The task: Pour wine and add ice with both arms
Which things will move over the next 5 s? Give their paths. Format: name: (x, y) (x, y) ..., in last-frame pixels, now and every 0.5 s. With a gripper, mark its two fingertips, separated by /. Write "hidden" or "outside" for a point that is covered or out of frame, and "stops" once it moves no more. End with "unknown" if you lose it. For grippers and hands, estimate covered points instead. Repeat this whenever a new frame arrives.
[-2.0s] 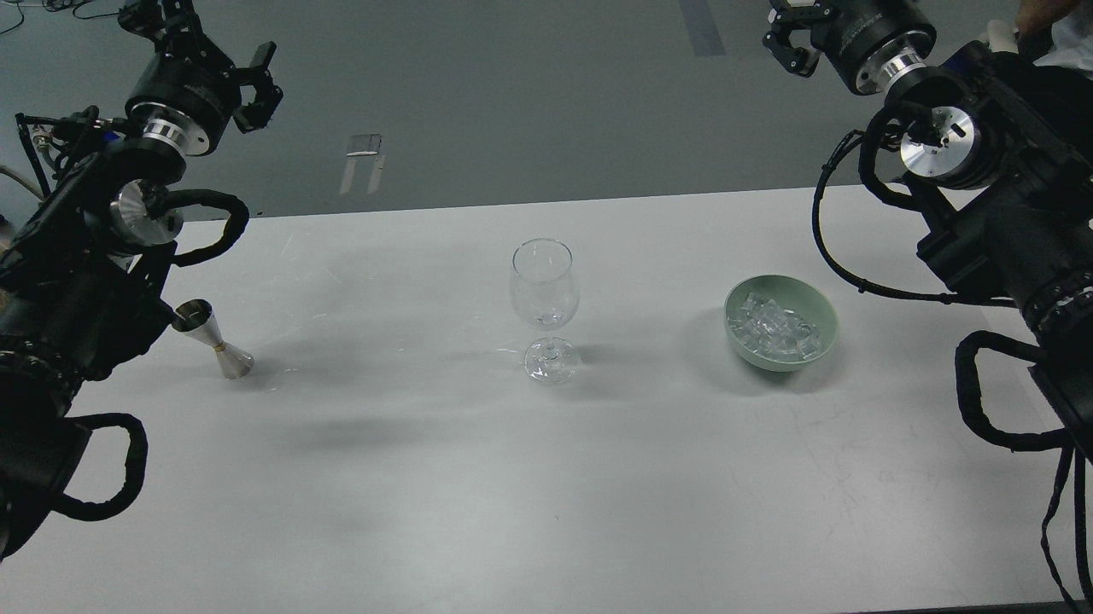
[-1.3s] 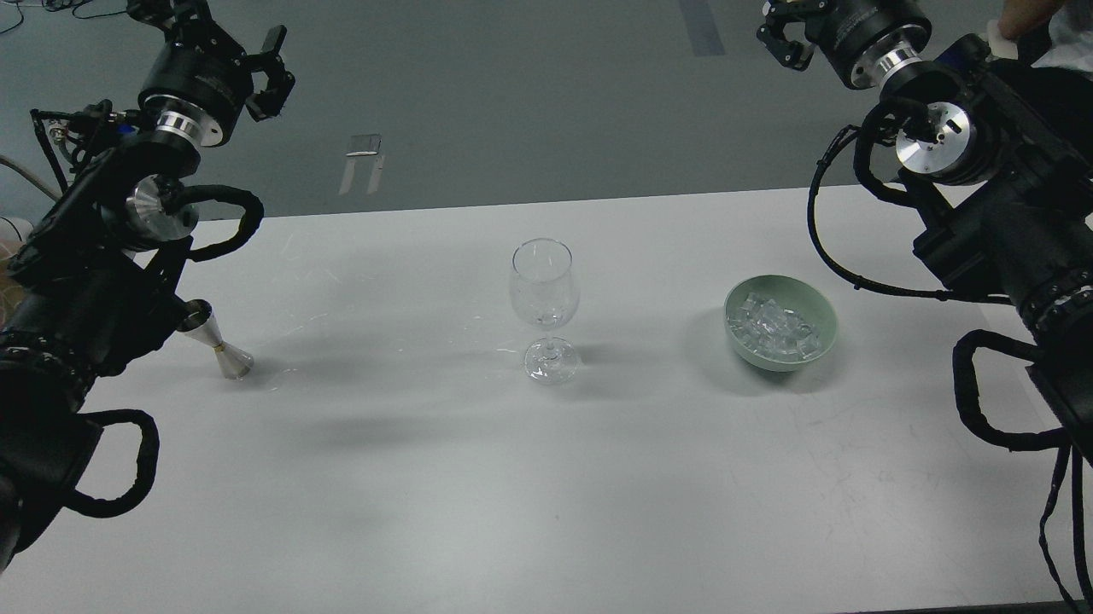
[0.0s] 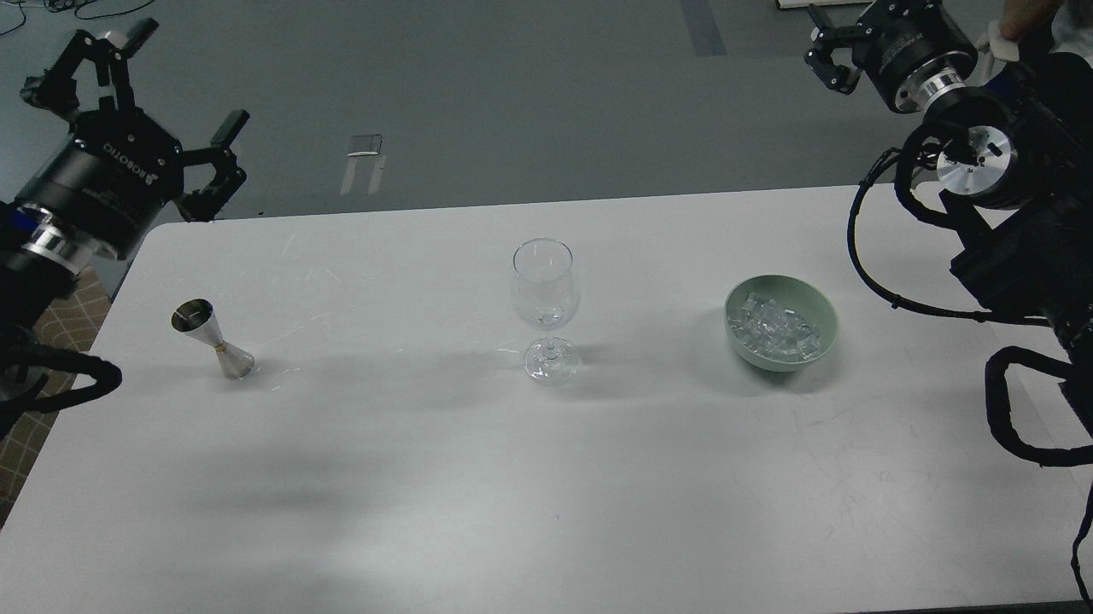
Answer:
steel jigger: (213, 338) (213, 338) (213, 338) (213, 338) (213, 338) (213, 338) (213, 336) (213, 333) (213, 329) (209, 314) (160, 254)
robot's left gripper: (149, 29)/(235, 110) (110, 266)/(204, 306) (177, 358)/(259, 368) (211, 353)/(290, 366) (218, 357)/(259, 359) (209, 351)/(243, 352) (200, 350)/(230, 350) (203, 335)/(234, 335) (208, 320)/(231, 320) (210, 311)/(230, 311) (159, 254)/(176, 253)
robot's right gripper: outside/(816, 8) outside/(825, 23) outside/(824, 25) outside/(825, 30) outside/(827, 39) outside/(832, 41) outside/(835, 52) outside/(845, 55) outside/(855, 54) stops

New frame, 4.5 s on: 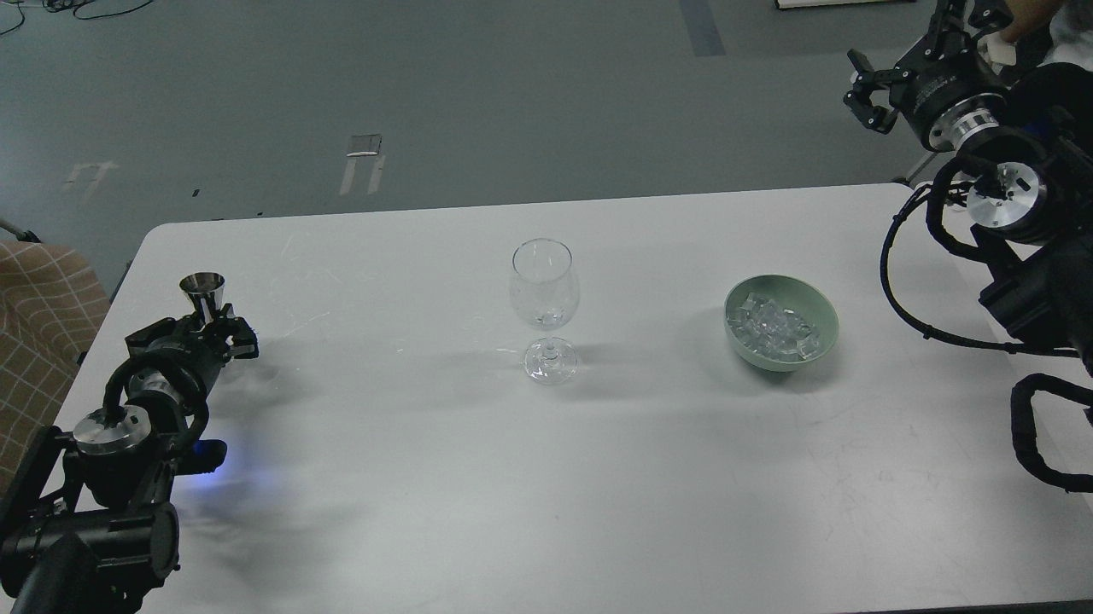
steel jigger: (208, 312) (156, 247) (145, 169) (256, 151) (361, 170) (420, 187) (449, 209) (457, 219) (458, 221) (470, 211) (489, 216)
robot's left gripper: (208, 310)/(228, 310) (154, 247)/(170, 246) (159, 173)/(159, 173) (249, 150)/(249, 150) (375, 176)/(375, 176) (445, 200)/(445, 200) (466, 212)/(466, 212) (466, 215)/(466, 215) (464, 214)/(464, 214) (467, 199)/(467, 199) (502, 212)/(502, 212)
robot's right gripper: outside/(856, 54) outside/(862, 53) outside/(872, 58) outside/(880, 65) outside/(883, 68) stops

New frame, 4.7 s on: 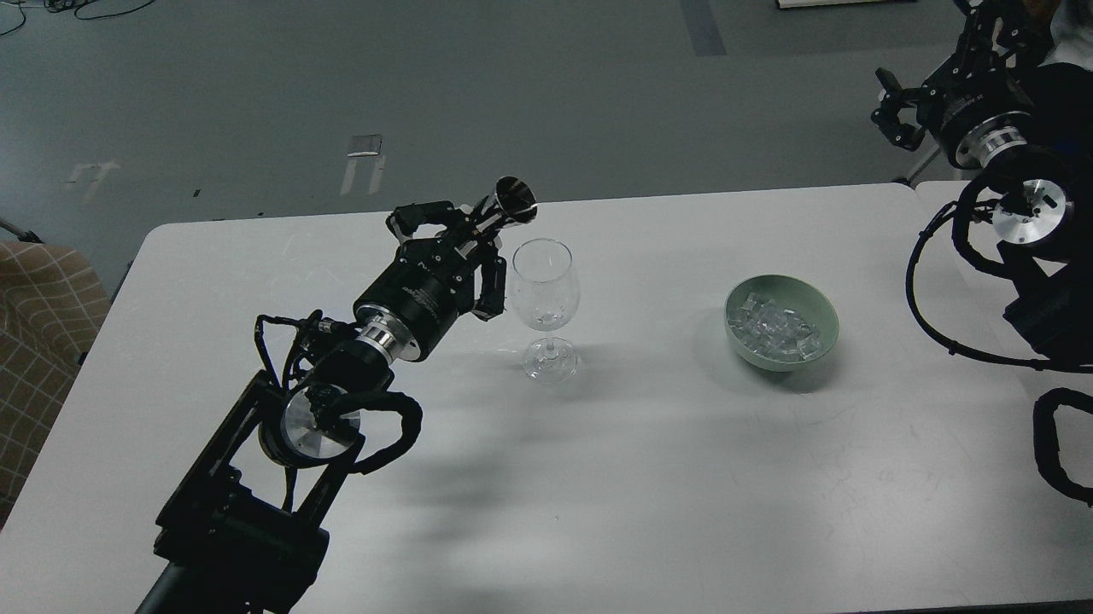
steel jigger: (490, 215) (488, 216) (485, 217) (492, 216) (499, 212) (498, 212) (499, 206) (479, 190) (417, 167) (276, 201) (186, 243)
robot's left gripper: (493, 209)/(493, 209) (498, 210)/(498, 210) (496, 202)/(496, 202) (487, 205)/(487, 205) (492, 198)/(492, 198) (489, 192)/(489, 192) (488, 184)/(488, 184) (480, 166)/(480, 166) (451, 161)/(451, 161) (238, 165)/(238, 165) (176, 254)/(176, 254)
robot's right gripper: (954, 2)/(885, 72) (959, 1)/(889, 71) (959, 0)/(889, 71) (959, 0)/(889, 71) outside/(896, 67) outside/(896, 66) outside/(898, 66) outside/(905, 66) (983, 0)/(910, 71) (994, 3)/(921, 73) outside/(988, 66)

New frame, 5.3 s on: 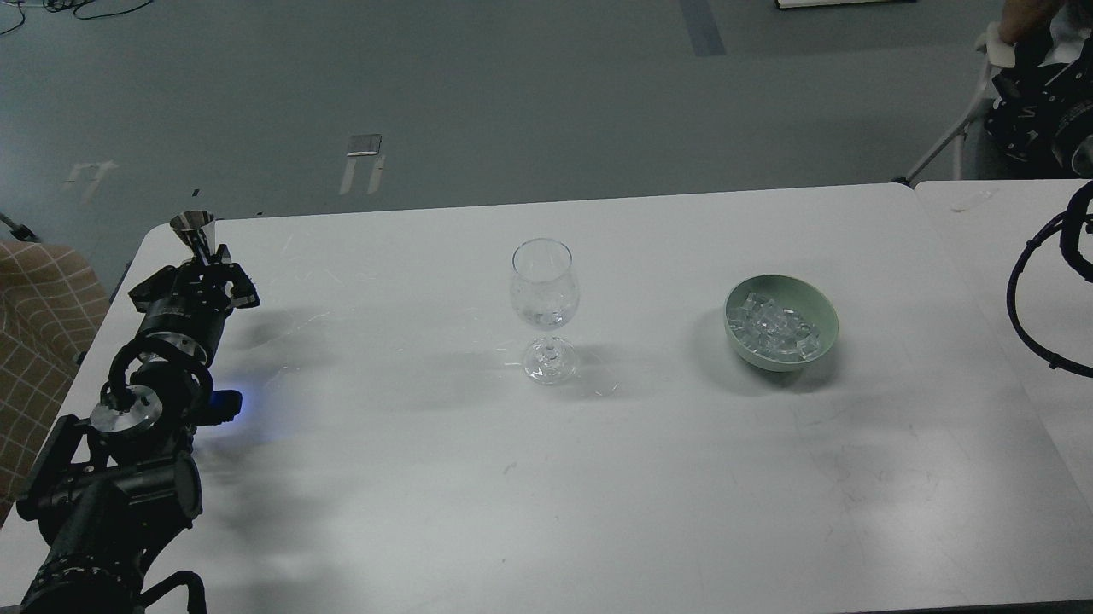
steel jigger: (203, 249) (210, 259) (216, 269) (223, 284) (227, 286) stops
robot's left gripper: (214, 250)/(214, 250) (214, 262)/(226, 262) (211, 264)/(234, 262) (204, 265)/(236, 264) (196, 262)/(239, 260) (188, 249)/(237, 247) (127, 128)/(216, 144) (159, 10)/(252, 63) outside/(214, 42) (109, 7)/(211, 59) (117, 28)/(213, 79)
robot's right gripper: (1083, 7)/(1004, 80) outside/(1014, 87) outside/(1027, 86) outside/(1026, 82) outside/(1026, 75) outside/(1029, 74) outside/(1045, 6) outside/(919, 0) (786, 88)/(846, 88) (791, 244)/(847, 224) (772, 304)/(823, 278)

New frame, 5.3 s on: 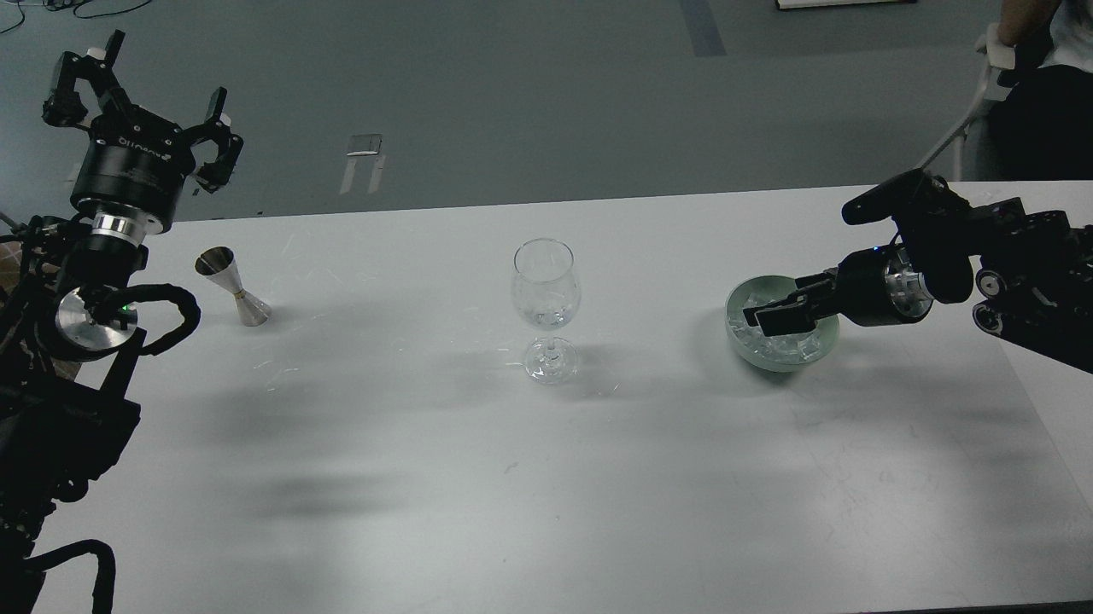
robot's left gripper: (120, 38)/(215, 89) (104, 44)/(199, 94) (104, 59)/(197, 107) (100, 71)/(192, 119) (100, 72)/(192, 119) (102, 78)/(193, 124) stops
robot's right gripper: (753, 320)/(800, 293) (739, 343)/(784, 314) (751, 351)/(790, 325) (744, 339)/(771, 321) (748, 338)/(765, 326) (769, 321)/(788, 309) (785, 308)/(817, 290) (760, 319)/(797, 299) (762, 318)/(799, 299) (767, 307)/(796, 293) (771, 313)/(798, 300)

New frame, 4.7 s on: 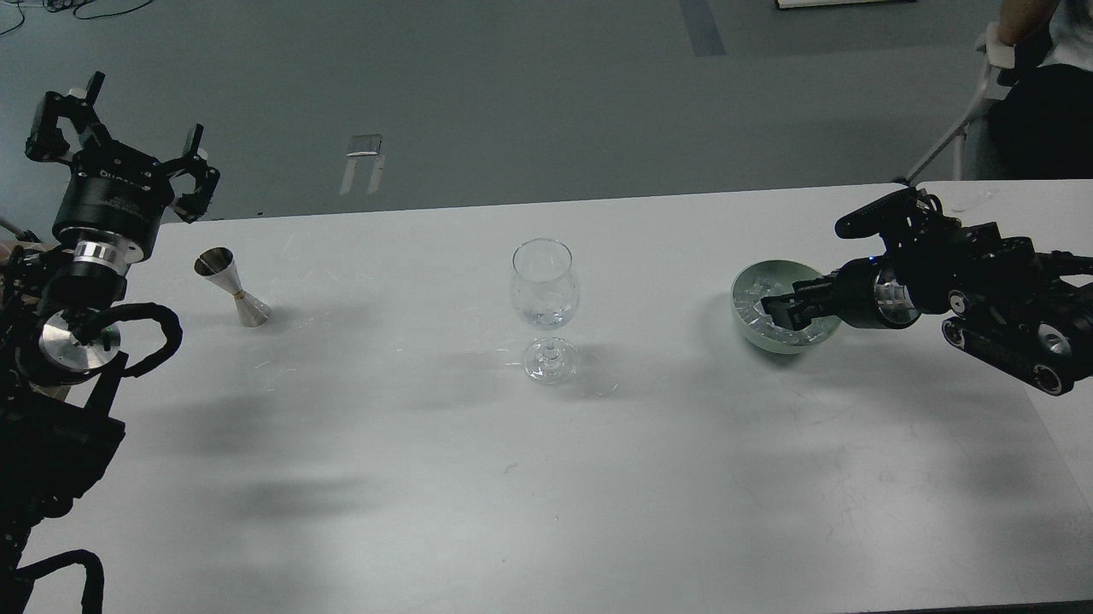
clear ice cube: (774, 298) (772, 297) (769, 297) (767, 297) (762, 302) (763, 300) (762, 256) (760, 194) (623, 156) (542, 205) (535, 217)
robot's left gripper: (100, 80)/(191, 126) (99, 79)/(190, 125) (96, 78)/(188, 124) (98, 81)/(189, 127) (96, 81)/(188, 127) (97, 82)/(188, 128) (96, 82)/(188, 128) (95, 76)/(187, 122) (68, 69)/(163, 117) stops
robot's right gripper: (769, 311)/(796, 297) (766, 313)/(793, 300) (759, 307)/(785, 293) (756, 307)/(783, 294) (751, 315)/(777, 303) (759, 310)/(775, 302) (750, 279)/(766, 271) (735, 200)/(750, 194) (609, 169)/(624, 162) (523, 218)/(539, 209) (520, 233)/(535, 222)

